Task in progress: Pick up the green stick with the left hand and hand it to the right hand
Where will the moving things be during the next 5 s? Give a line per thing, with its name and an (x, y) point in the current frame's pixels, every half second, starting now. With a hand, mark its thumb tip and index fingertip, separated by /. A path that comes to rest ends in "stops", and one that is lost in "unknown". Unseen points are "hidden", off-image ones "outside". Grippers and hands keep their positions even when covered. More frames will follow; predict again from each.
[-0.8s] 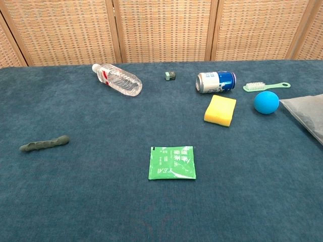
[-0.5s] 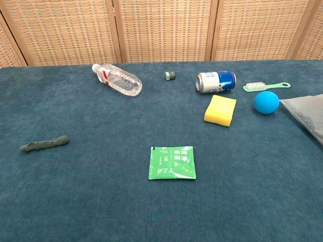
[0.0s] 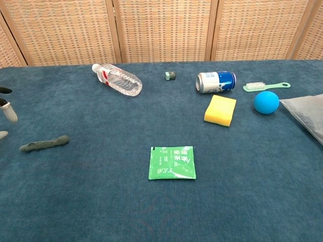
dark green clay stick: (45, 144) (45, 144) (45, 144) (46, 144) (47, 143) (52, 133) (82, 107) (139, 85) (187, 78) (217, 79) (223, 84)
left robot hand: (7, 133)/(15, 120) (19, 143)/(26, 134) (28, 149)/(33, 142) (32, 150)/(36, 142) (34, 148)/(37, 141) (38, 137)/(42, 131) (68, 113)/(72, 106) (125, 94)/(130, 86) (171, 89)/(175, 81) (198, 90)/(201, 82) (205, 95)/(206, 87)
right robot hand: outside outside outside outside outside outside outside (321, 109)/(297, 48) (294, 100)/(272, 50) (255, 87)/(238, 52) (241, 82)/(230, 56)

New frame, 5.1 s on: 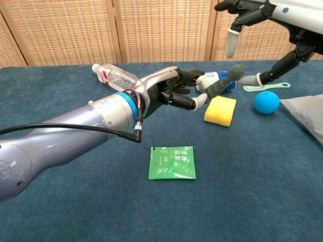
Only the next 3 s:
dark green clay stick: (223, 83) (224, 83) (225, 81) (225, 80) (224, 80) (223, 79) (193, 83)
left robot hand: (206, 95)/(207, 87) (207, 94)/(209, 87) (209, 93)/(211, 86) (210, 92)/(212, 85) (210, 91)/(212, 84) (208, 89)/(209, 82) (174, 84)/(177, 80)
right robot hand: (238, 81)/(229, 56) (234, 83)/(225, 61) (233, 80)/(227, 67) (231, 80)/(226, 69) (228, 81)/(225, 71) (229, 79)/(226, 71) (243, 75)/(240, 69)

